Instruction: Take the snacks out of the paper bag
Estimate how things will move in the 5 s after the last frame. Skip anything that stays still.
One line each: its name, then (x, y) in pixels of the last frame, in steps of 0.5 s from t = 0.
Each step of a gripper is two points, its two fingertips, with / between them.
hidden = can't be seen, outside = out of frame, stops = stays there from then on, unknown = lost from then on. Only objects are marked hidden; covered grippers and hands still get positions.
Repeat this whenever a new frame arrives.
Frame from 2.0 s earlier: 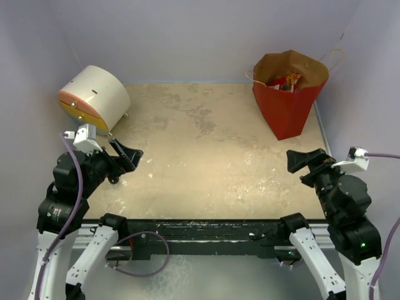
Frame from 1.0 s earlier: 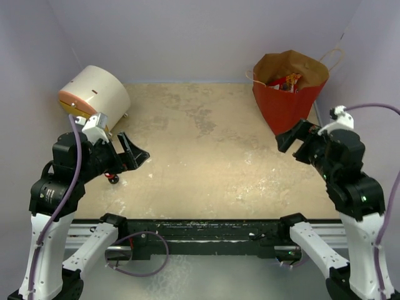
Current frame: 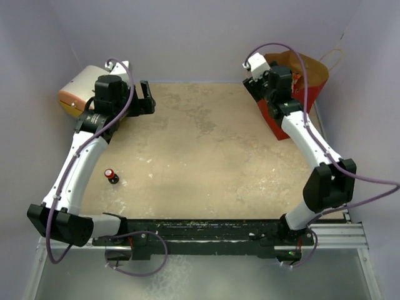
red paper bag: (289, 91) (289, 91) (276, 102) (214, 141) (210, 144) (210, 144) (210, 144) (210, 144) (210, 144) (208, 144) (207, 142)
large red snack pouch: (284, 88) (284, 88) (272, 94) (210, 141) stops
yellow M&M's packet: hidden hidden hidden (195, 147) (188, 146) stops
robot's left gripper: (130, 104)/(154, 102) (132, 96)/(155, 93) (132, 118)/(153, 109) (124, 145)/(142, 133) (130, 146)/(147, 135) (150, 151)/(165, 141) (158, 158)/(171, 148) (162, 155)/(172, 148) (169, 146)/(169, 146) (169, 139)/(171, 137) (171, 134)/(171, 134)
robot's right gripper: (256, 87)/(273, 76) (256, 79)/(258, 78) (228, 100)/(228, 100) (170, 142)/(172, 138) (191, 119)/(214, 104) (240, 89)/(265, 87) (238, 103)/(251, 103) (242, 105)/(250, 105) (245, 108)/(245, 108) (237, 109)/(237, 109) (237, 110)/(237, 110)

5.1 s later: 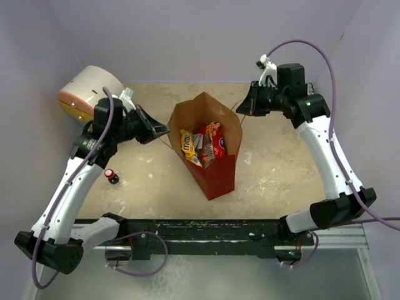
red paper bag: (206, 142) (185, 138) (170, 140) (178, 144) (160, 137) (148, 136) (159, 148) (165, 155) stops
large red snack pouch: (210, 144) (193, 142) (177, 146) (185, 149) (169, 145) (154, 141) (161, 148) (167, 155) (169, 157) stops
silver snack packet: (198, 141) (184, 138) (171, 134) (180, 136) (166, 131) (152, 127) (160, 132) (169, 139) (171, 140) (171, 140) hidden
yellow M&M's packet: (188, 142) (174, 134) (164, 127) (173, 130) (160, 125) (146, 121) (154, 127) (163, 135) (166, 136) stops
robot's left gripper: (169, 128)/(169, 128) (146, 97)/(146, 97) (160, 97)/(161, 97) (174, 110)/(174, 110) (129, 94)/(129, 94) (143, 95)/(143, 95) (164, 117)/(164, 117) (167, 128)/(167, 128) (167, 128)/(167, 128) (167, 130)/(167, 130) (167, 131)/(167, 131)
robot's right gripper: (237, 110)/(237, 110) (203, 121)/(203, 121) (201, 150)/(201, 150) (210, 160)/(210, 160) (184, 139)/(184, 139) (181, 159)/(181, 158) (206, 183)/(208, 182) (216, 167)/(229, 158) (189, 172)/(190, 151) (185, 171)/(179, 152) (182, 158)/(180, 149)

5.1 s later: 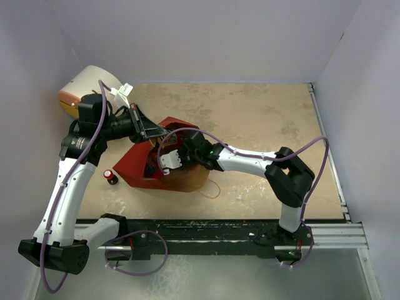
red paper bag: (166, 157) (168, 165) (169, 171) (167, 166) (164, 159) (165, 158) (166, 159) (168, 161) (168, 163) (173, 154) (181, 137)
large red snack pouch: (168, 159) (173, 171) (187, 176) (207, 154) (231, 125) (260, 118) (273, 130) (272, 143) (269, 148) stops
silver snack packet: hidden hidden (184, 150) (182, 151) (179, 151) (179, 151) (179, 151) (180, 151) (181, 152) (183, 142) (185, 120)
purple candy packet: (149, 171) (151, 176) (150, 180) (149, 180) (148, 178) (148, 178) (148, 179) (148, 179) hidden hidden hidden
yellow M&M's packet: (166, 138) (165, 150) (167, 157) (169, 155) (167, 154) (167, 154) (167, 154) (168, 153) (169, 153) (172, 143) (174, 123)
robot's left gripper: (167, 131)/(167, 131) (164, 132)/(164, 132) (165, 130)/(165, 130) (166, 129)/(166, 129) (167, 128)/(167, 128) (167, 123)/(167, 123) (169, 122)/(169, 122) (168, 128)/(168, 128) (168, 128)/(168, 128) (162, 100)/(162, 100) (171, 100)/(171, 100)
robot's right gripper: (181, 154)/(180, 151) (180, 154)/(180, 154) (190, 153)/(190, 153) (202, 136)/(202, 136) (247, 93)/(247, 93) (278, 105)/(278, 105) (293, 126)/(293, 126) (258, 158)/(268, 162) (249, 130)/(266, 131) (227, 138)/(242, 137) (224, 144)/(238, 143)

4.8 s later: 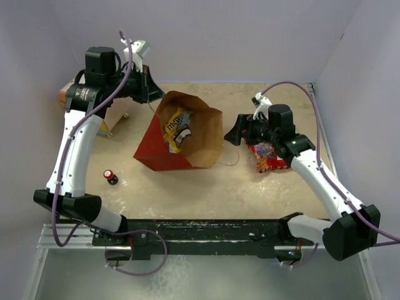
red paper bag: (182, 133) (180, 145) (178, 148) (168, 151) (166, 159) (164, 162) (164, 161) (162, 159) stops
silver snack packet: (185, 120) hidden hidden (173, 148) hidden (173, 154) (173, 154) hidden hidden hidden hidden
yellow M&M's packet: (174, 123) hidden hidden hidden hidden hidden hidden hidden hidden (165, 142) (167, 143)
robot's left gripper: (165, 94)/(165, 94) (185, 113)/(185, 113) (189, 138)/(189, 138) (177, 144)/(177, 144) (169, 146)/(169, 146) (177, 144)/(177, 144) (178, 139)/(178, 139) (175, 131)/(175, 131) (173, 131)/(173, 131) (171, 129)/(171, 129) (167, 126)/(167, 126)
robot's right gripper: (225, 137)/(240, 136) (226, 163)/(238, 165) (220, 175)/(226, 177) (196, 185)/(198, 185) (203, 180)/(213, 176) (197, 193)/(202, 176) (174, 179)/(171, 161) (176, 159)/(171, 143) (174, 151)/(171, 138) (172, 144)/(172, 144) (171, 152)/(171, 152)

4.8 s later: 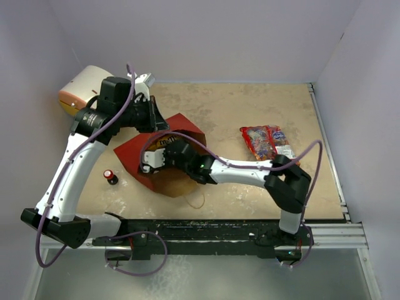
silver snack packet: hidden hidden (221, 152) (249, 136) (252, 137) (238, 159) (235, 168) (237, 171) stops
robot's right gripper: (168, 145)/(168, 145) (179, 167)/(179, 167) (215, 151)/(215, 151) (252, 129)/(252, 129) (260, 125)/(260, 125) (234, 150)/(234, 150) (236, 165)/(239, 165) (227, 145)/(235, 144) (176, 194)/(180, 180) (154, 191)/(155, 177) (148, 183)/(149, 171)

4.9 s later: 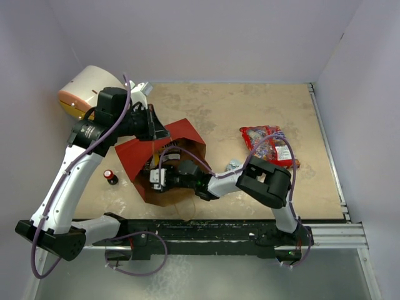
purple candy packet: (148, 167) (148, 167) (154, 172) (166, 180) (200, 167) hidden hidden hidden hidden (238, 164) (238, 164)
robot's right gripper: (150, 184)/(150, 172) (143, 178)/(143, 171) (145, 177)/(145, 177) (165, 180)/(165, 180) (199, 166)/(199, 166) (240, 138)/(240, 138) (244, 147)/(244, 147) (227, 162)/(228, 161) (220, 152)/(233, 142) (184, 180)/(186, 163) (157, 179)/(163, 164)

